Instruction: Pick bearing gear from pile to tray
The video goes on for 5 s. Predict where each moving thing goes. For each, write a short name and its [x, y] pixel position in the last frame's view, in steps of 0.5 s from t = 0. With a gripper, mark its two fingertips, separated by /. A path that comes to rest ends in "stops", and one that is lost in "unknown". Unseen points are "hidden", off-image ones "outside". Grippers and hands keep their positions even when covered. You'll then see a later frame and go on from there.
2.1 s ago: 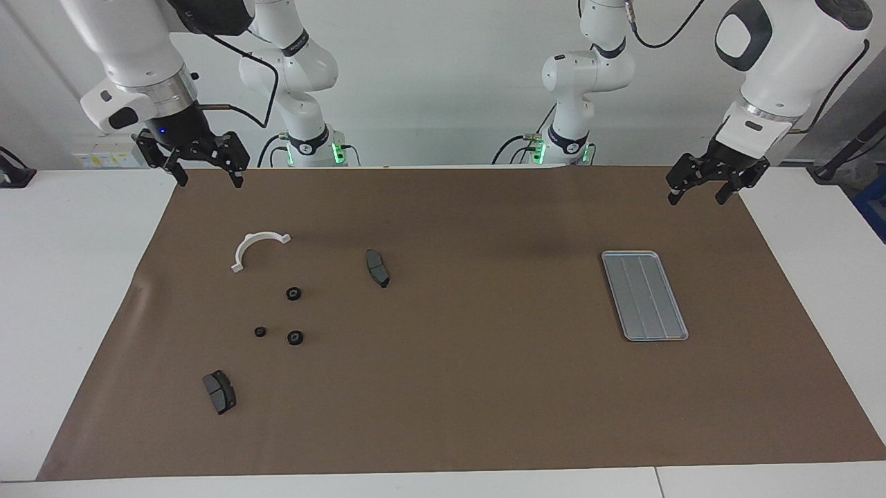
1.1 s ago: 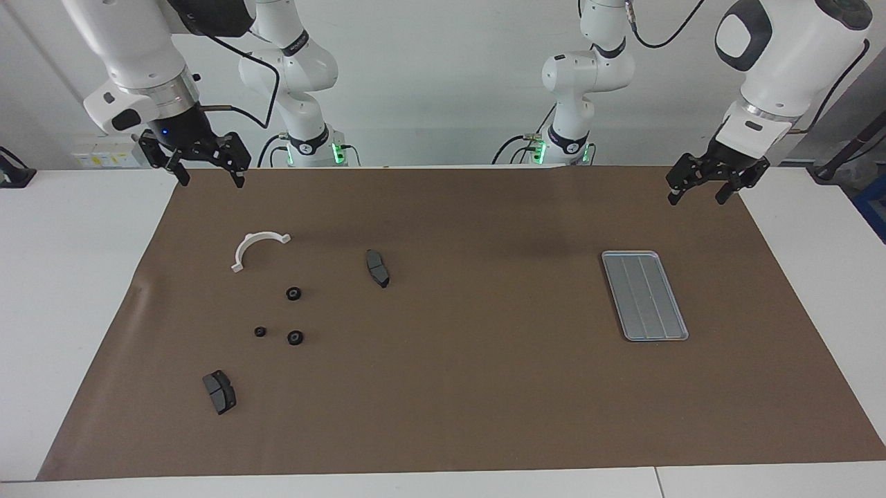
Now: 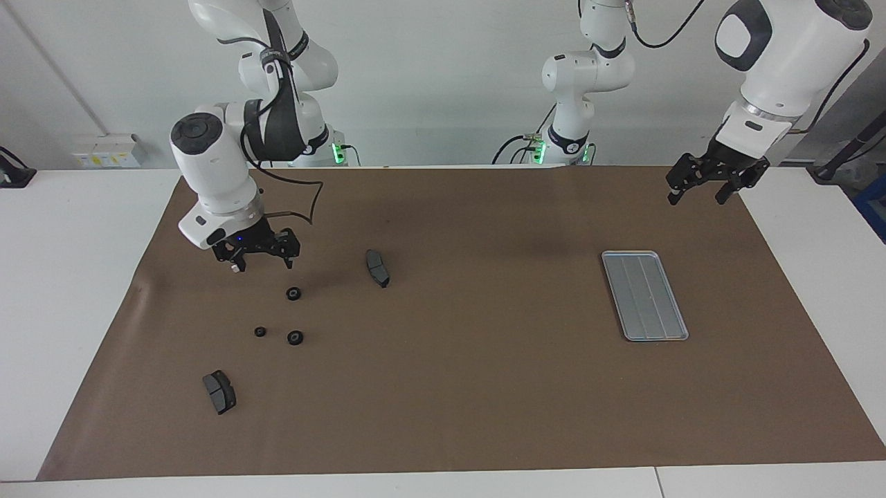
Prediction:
black bearing gear: [293, 293] [293, 293] [293, 293] [293, 293] [293, 293] [293, 293] [293, 293] [295, 292] [306, 287] [342, 281] [394, 278]
robot's right gripper: [252, 282]/[294, 279] [264, 292]/[304, 289] [269, 294]/[307, 288] [274, 296]/[305, 292] [280, 295]/[307, 291] [283, 295]/[305, 292] [285, 295]/[304, 292] [287, 295]/[301, 292] [297, 289]/[312, 288] [353, 278]/[368, 279] [418, 280]/[432, 280]

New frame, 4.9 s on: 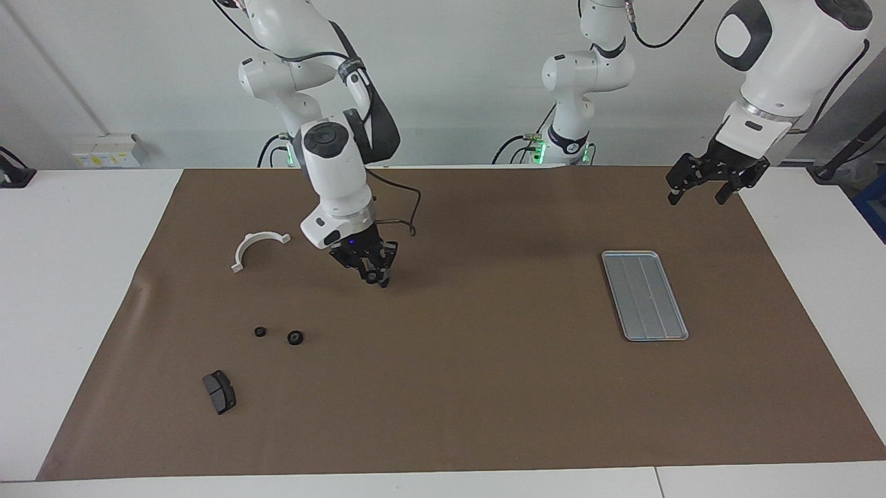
black bearing gear: [372, 277] [461, 281] [458, 286] stops
robot's left gripper: [676, 201]/[720, 199] [676, 201]/[720, 199] [665, 201]/[710, 200] [642, 200]/[689, 203] [587, 207]/[632, 209] [518, 236]/[561, 234] [471, 259]/[511, 255] [447, 293]/[485, 289] [442, 291]/[479, 287] [439, 289]/[475, 286] [442, 288]/[467, 286]
robot's right gripper: [404, 278]/[418, 279] [458, 284]/[471, 285] [453, 287]/[466, 288] [424, 283]/[461, 288] [338, 302]/[379, 304] [271, 321]/[315, 316] [274, 331]/[315, 324] [280, 338]/[314, 332] [281, 338]/[307, 334] stops

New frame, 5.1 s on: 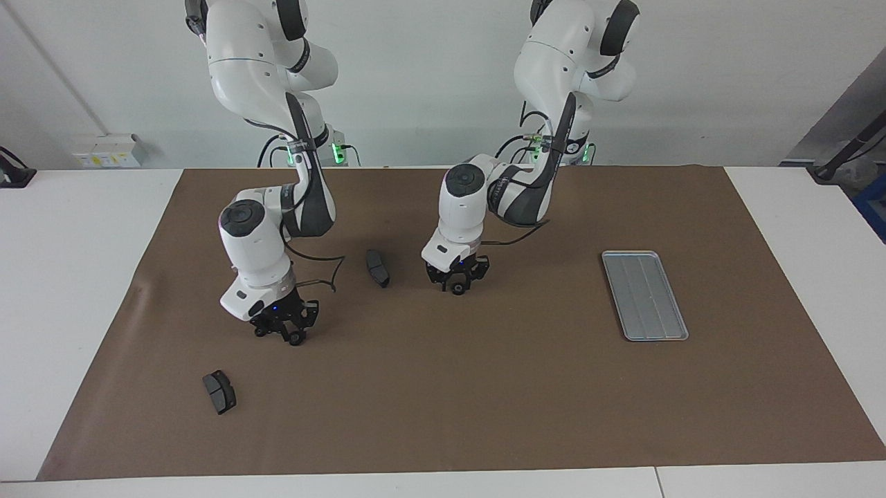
black bearing gear: [458, 288] [458, 288] [457, 288] [514, 318] [561, 322] [642, 313] stops
black bearing gear: [295, 338] [296, 332] [296, 327] [365, 295] [406, 281] [442, 285] stops
robot's left gripper: [443, 288]/[466, 286] [447, 289]/[463, 287] [453, 292]/[467, 291] [505, 318]/[518, 315] [582, 318]/[597, 317] [635, 310]/[650, 310] [637, 307]/[653, 308] [620, 307]/[651, 309] [547, 303]/[577, 303] [493, 297]/[518, 292] [443, 288]/[467, 284]
robot's right gripper: [287, 339]/[302, 336] [284, 336]/[299, 334] [301, 313]/[316, 312] [354, 296]/[368, 296] [415, 278]/[430, 278] [437, 285]/[451, 285] [430, 285]/[455, 285] [409, 290]/[446, 292] [337, 306]/[378, 309] [262, 322]/[305, 318] [229, 334]/[271, 323]

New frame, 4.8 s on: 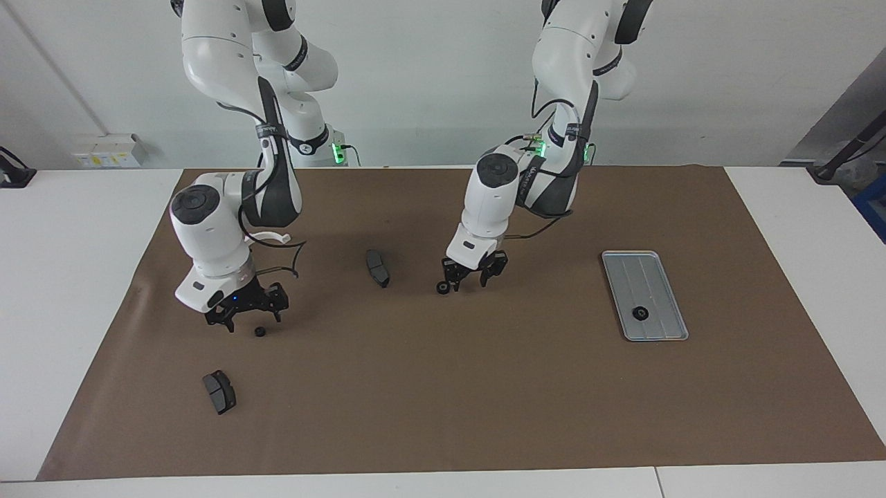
black bearing gear: [443, 288] [443, 288] [443, 288] [443, 288] [443, 288] [443, 288] [447, 289] [506, 311] [609, 308] [640, 295] [642, 290]
robot's left gripper: [455, 288]/[480, 284] [435, 284]/[459, 281] [425, 285]/[448, 281] [427, 291]/[448, 286] [434, 295]/[453, 291] [438, 295]/[450, 292] [473, 309]/[485, 305] [563, 322]/[576, 320] [629, 309]/[643, 309] [641, 295]/[654, 296] [640, 291]/[654, 293]
robot's right gripper: [233, 329]/[276, 320] [238, 336]/[277, 325] [246, 337]/[276, 329] [249, 336]/[272, 330] [250, 336]/[271, 330] [251, 336]/[271, 330] [250, 336]/[270, 330] [251, 335]/[270, 330] [251, 335]/[269, 330] [255, 334]/[265, 332] [261, 330]/[271, 328]

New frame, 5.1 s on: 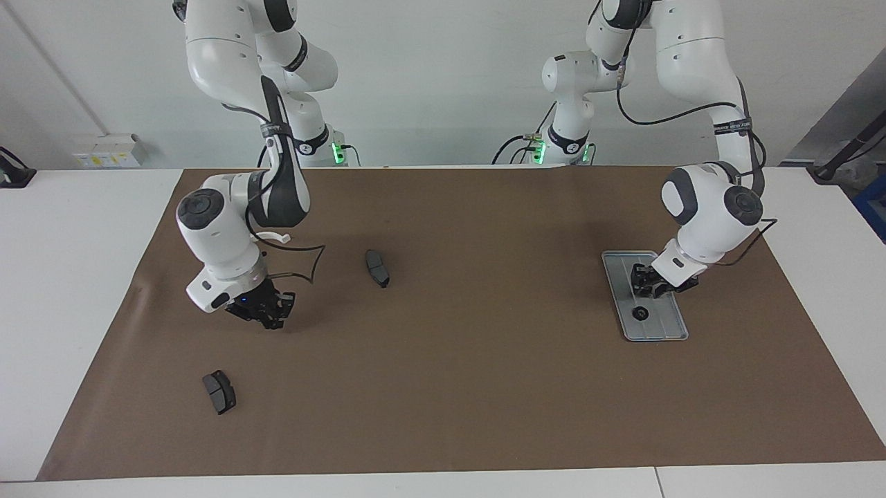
small black bearing gear: [273, 324] [347, 303] [393, 289] [443, 288] stops
robot's left gripper: [637, 291]/[657, 293] [626, 297]/[658, 300] [553, 299]/[584, 297] [512, 299]/[538, 295] [494, 308]/[513, 304] [471, 302]/[488, 297] [447, 291]/[464, 287] [439, 292]/[456, 287] stops
robot's right gripper: [267, 327]/[277, 326] [338, 306]/[348, 307] [411, 288]/[421, 289] [439, 290]/[448, 291] [431, 289]/[458, 291] [399, 280]/[436, 284] [340, 286]/[381, 288] [282, 301]/[324, 300] [239, 306]/[282, 306] [207, 295]/[254, 296] [183, 228]/[232, 231]

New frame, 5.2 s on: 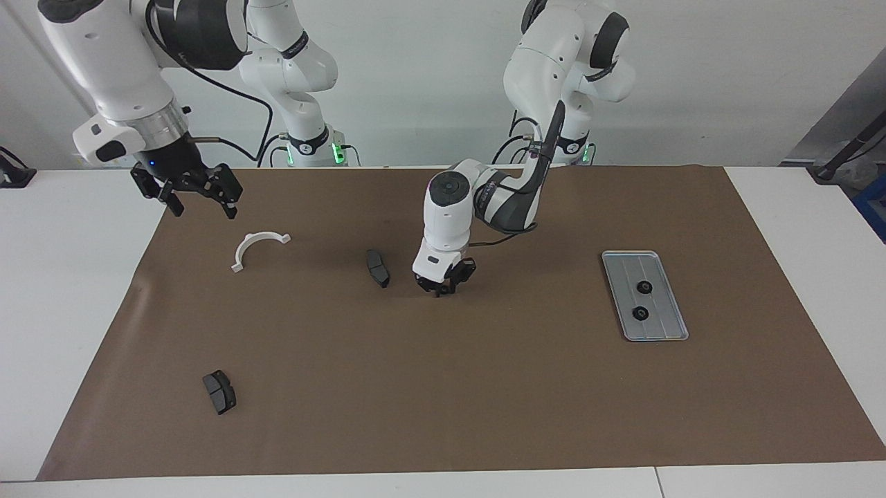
small black bearing gear: [444, 289] [444, 289] [458, 294] [494, 305] [547, 308] [620, 293] [634, 281] [623, 281] stops
robot's left gripper: [436, 294]/[450, 290] [439, 294]/[448, 291] [461, 301]/[470, 298] [542, 315]/[551, 312] [621, 299]/[631, 299] [647, 287]/[657, 288] [633, 283]/[643, 284] [620, 282]/[631, 283] [618, 281]/[646, 282] [647, 254]/[681, 256] [645, 198]/[693, 202]
robot's right gripper: [180, 207]/[230, 209] [174, 172]/[225, 174] [173, 174]/[225, 177] [179, 175]/[229, 178] stops

